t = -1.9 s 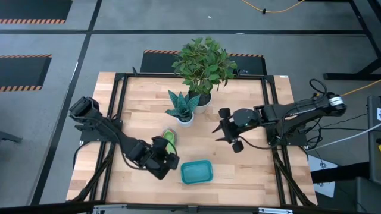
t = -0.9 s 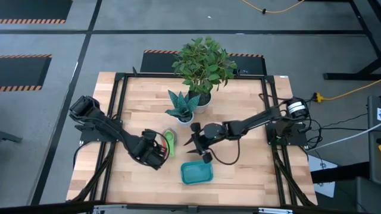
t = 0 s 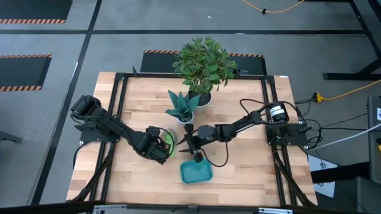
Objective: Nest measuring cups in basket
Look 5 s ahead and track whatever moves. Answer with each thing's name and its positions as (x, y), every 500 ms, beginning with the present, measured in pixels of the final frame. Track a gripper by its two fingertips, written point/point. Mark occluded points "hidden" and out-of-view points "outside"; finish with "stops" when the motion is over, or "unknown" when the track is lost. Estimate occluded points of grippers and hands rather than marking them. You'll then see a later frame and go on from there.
robot's left gripper: (151, 141)/(161, 144) (151, 142)/(161, 145) (150, 145)/(160, 148) (155, 145)/(165, 148) (154, 146)/(164, 150) (160, 153)/(170, 155) (174, 148)/(182, 148) (169, 144)/(179, 144) (162, 145)/(173, 145) (162, 149)/(173, 149) (165, 148)/(176, 147)
robot's right gripper: (179, 151)/(177, 145) (177, 152)/(175, 146) (177, 155)/(175, 149) (176, 155)/(174, 149) (174, 156)/(172, 150) (191, 153)/(188, 147) (205, 143)/(202, 137) stops

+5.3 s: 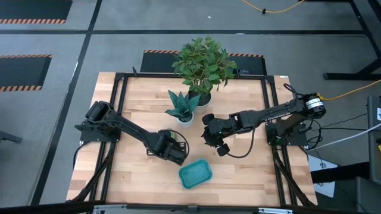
robot's right gripper: (205, 143)/(202, 137) (205, 143)/(202, 137) (205, 143)/(202, 137) (205, 143)/(202, 137) (205, 143)/(202, 137) (205, 143)/(202, 137) (205, 143)/(202, 137) (205, 143)/(202, 137) (218, 140)/(215, 134) (231, 133)/(228, 126) (239, 125)/(238, 118)

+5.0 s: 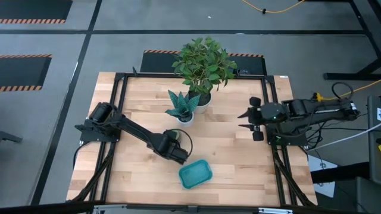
stack of colorful measuring cups: (172, 141) (174, 142) (177, 145) (182, 148) (190, 151) (193, 156) (191, 163) (188, 170) (187, 175) stops
robot's left gripper: (166, 147)/(171, 149) (166, 149)/(170, 151) (170, 150)/(175, 152) (174, 152)/(179, 155) (181, 154)/(185, 157) (189, 162)/(192, 166) (183, 176)/(186, 181) (180, 178)/(182, 184) (179, 175)/(181, 180) (180, 177)/(181, 182) (179, 178)/(181, 184)

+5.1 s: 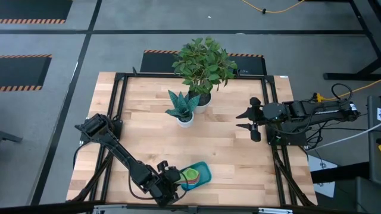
robot's left gripper: (179, 179)/(180, 185) (179, 177)/(181, 184) (179, 178)/(181, 185) (177, 181)/(179, 188) (178, 183)/(179, 190) (197, 147)/(197, 156) (178, 118)/(177, 127) (164, 109)/(165, 116) (154, 108)/(155, 115) (145, 103)/(147, 109) (150, 108)/(151, 115)

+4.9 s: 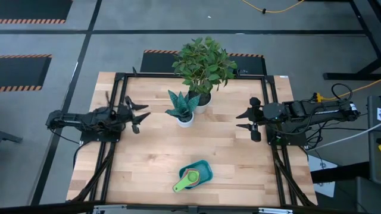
robot's left gripper: (149, 106)/(151, 112) (152, 117)/(151, 124) stops
robot's right gripper: (237, 125)/(237, 118) (237, 125)/(237, 118) (238, 127)/(238, 121) (251, 124)/(249, 117) (260, 121)/(259, 113) (255, 129)/(252, 121) (245, 134)/(243, 126) (243, 135)/(241, 128) stops

